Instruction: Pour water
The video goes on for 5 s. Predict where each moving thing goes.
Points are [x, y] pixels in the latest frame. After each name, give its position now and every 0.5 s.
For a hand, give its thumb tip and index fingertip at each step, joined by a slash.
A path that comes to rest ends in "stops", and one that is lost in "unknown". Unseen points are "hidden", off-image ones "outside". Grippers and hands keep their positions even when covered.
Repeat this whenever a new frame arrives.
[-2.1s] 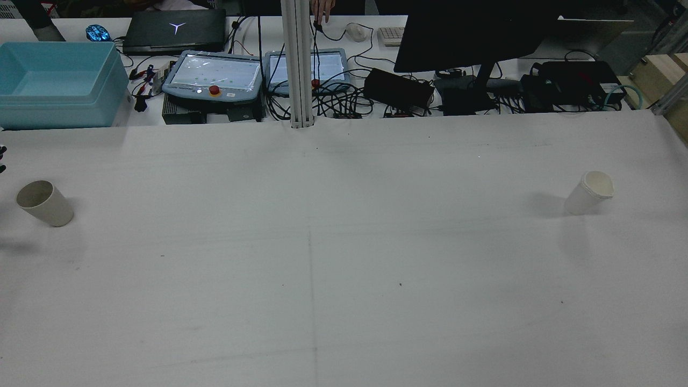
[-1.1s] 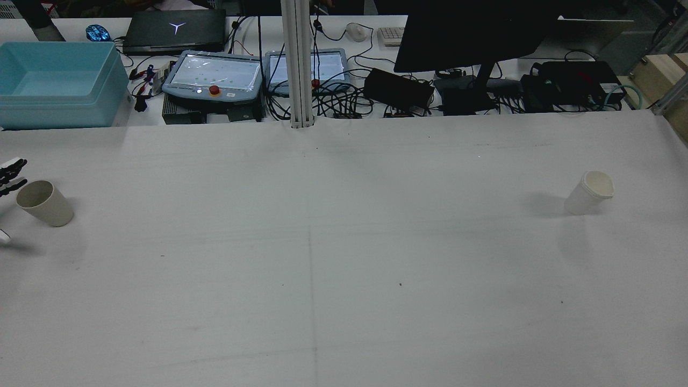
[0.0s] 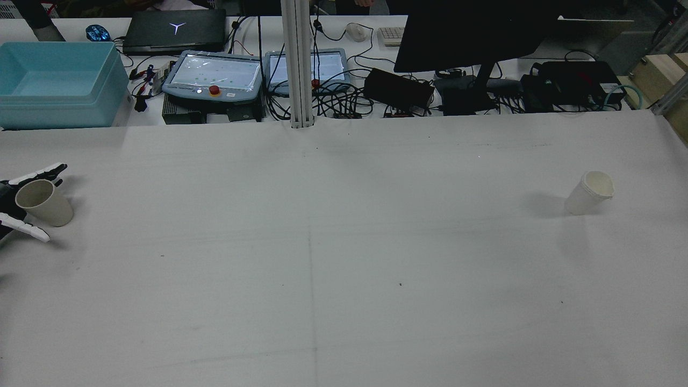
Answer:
beige paper cup: [46, 203] [46, 202] [48, 201] [48, 201] [47, 201] [44, 199] [40, 196] [31, 194] [25, 187] [23, 178] [24, 178]
left robot hand: [48, 239]/[67, 166] [54, 235]/[71, 164] [59, 231]/[75, 166] [62, 228]/[71, 174] [64, 226]/[62, 183] [64, 220]/[59, 181] [62, 210]/[56, 178] [53, 209]/[47, 176] [47, 203]/[40, 169] [45, 195]/[39, 159] [47, 194]/[40, 158]

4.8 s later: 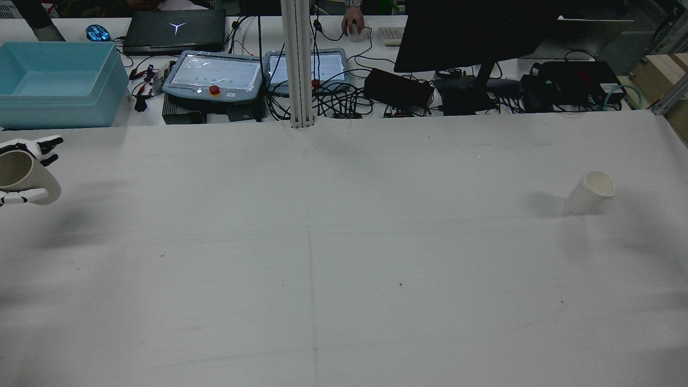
right robot hand: outside [684, 204]/[681, 139] [653, 205]/[653, 146] [633, 205]/[632, 148] [623, 207]/[623, 152] [603, 212]/[604, 155] [591, 212]/[591, 159] [581, 213]/[580, 159] [577, 213]/[575, 184] [575, 213]/[574, 194] [576, 211]/[575, 187]

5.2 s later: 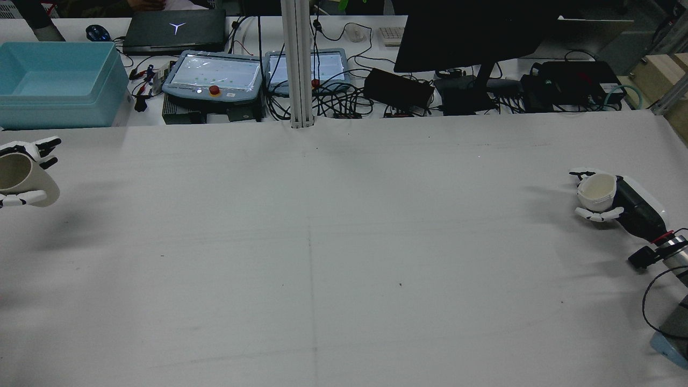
beige paper cup: [24, 180] [32, 175] [74, 170] [130, 178] [180, 188] [217, 200] [265, 203] [311, 206] [347, 209] [374, 204] [391, 195]
white paper cup: [597, 192] [599, 190] [605, 179] [609, 160] [610, 141] [594, 117] [574, 99] [555, 90] [532, 81] [502, 81] [467, 105]
left robot hand: [45, 196]/[40, 160] [54, 190]/[49, 154] [96, 187]/[91, 150] [150, 197]/[148, 160] [199, 208]/[200, 170] [235, 222]/[237, 184] [283, 226]/[286, 190] [328, 230]/[332, 194] [363, 234]/[367, 199] [389, 229]/[395, 196] [407, 220]/[413, 185]
right robot hand: [576, 210]/[575, 185] [579, 207]/[572, 171] [585, 197]/[579, 165] [588, 179]/[581, 147] [587, 160]/[580, 128] [571, 138]/[560, 103] [552, 122]/[539, 86] [534, 116]/[519, 80] [513, 108]/[495, 75] [489, 110]/[466, 79] [462, 135]/[445, 91]

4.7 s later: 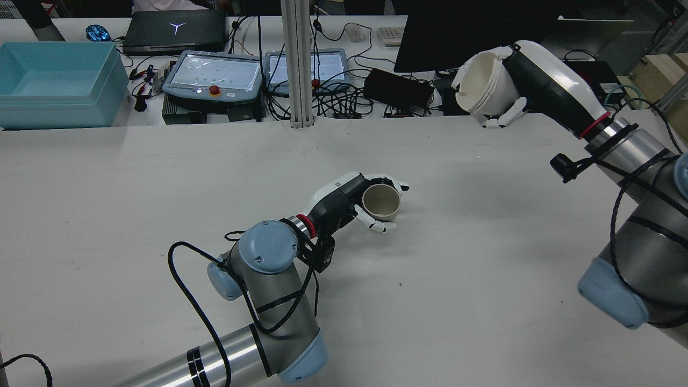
beige paper cup: [381, 201] [400, 189] [404, 187] [401, 191] [399, 192] [400, 190] [399, 188] [367, 184] [285, 169] [229, 146] [194, 139]
white paper cup: [486, 86] [452, 121] [441, 145] [439, 151] [437, 155] [459, 131] [488, 105] [575, 60] [641, 43] hidden hidden
left robot hand: [396, 227]/[402, 192] [416, 214]/[421, 180] [420, 212]/[424, 177] [417, 217]/[422, 181] [414, 218]/[418, 183] [416, 217]/[421, 181] [415, 215]/[422, 178] [384, 210]/[391, 173] [304, 191]/[310, 154] [247, 167]/[253, 131] [211, 159]/[217, 124]
right robot hand: [476, 116]/[454, 86] [450, 151]/[438, 96] [441, 170]/[429, 114] [440, 175]/[428, 121] [439, 177]/[426, 126] [457, 157]/[437, 111] [481, 134]/[455, 91] [552, 88]/[537, 38] [605, 68]/[600, 18] outside outside

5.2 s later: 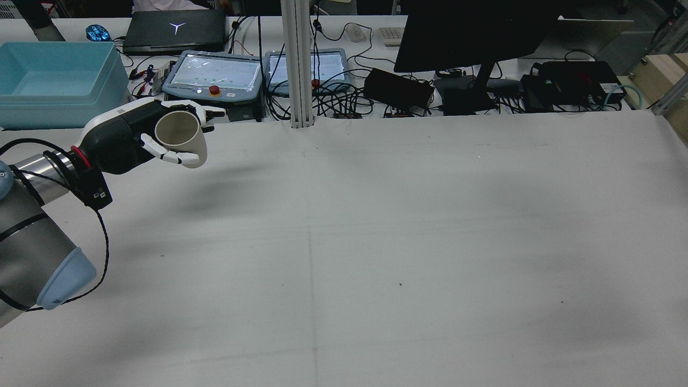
beige paper cup: [182, 138] [152, 157] [123, 177] [93, 196] [87, 203] [84, 206] stops
white paper cup: hidden hidden hidden hidden hidden hidden hidden hidden hidden [666, 135] [639, 146]
left robot hand: [199, 158]/[204, 123] [169, 177]/[174, 142] [139, 196]/[144, 161] [109, 215]/[114, 180] [102, 220]/[107, 187] [99, 224]/[104, 191] [96, 227]/[104, 191] [80, 243]/[117, 179] [63, 238]/[102, 167] [20, 211]/[62, 146] [0, 193]/[38, 131]
right robot hand: outside outside outside outside outside outside outside outside outside [646, 147]/[641, 123] [619, 159]/[613, 135]

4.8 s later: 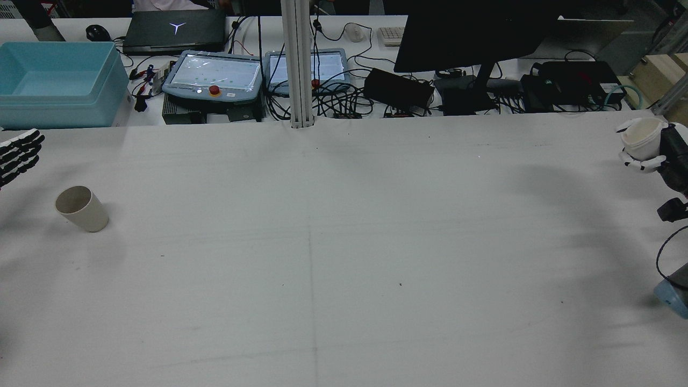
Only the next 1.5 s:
white paper cup: [643, 141] [631, 156] [624, 164] [621, 164]
right robot hand: [621, 154]/[616, 130] [613, 171]/[606, 145] [602, 179]/[607, 135] [600, 186]/[609, 127]

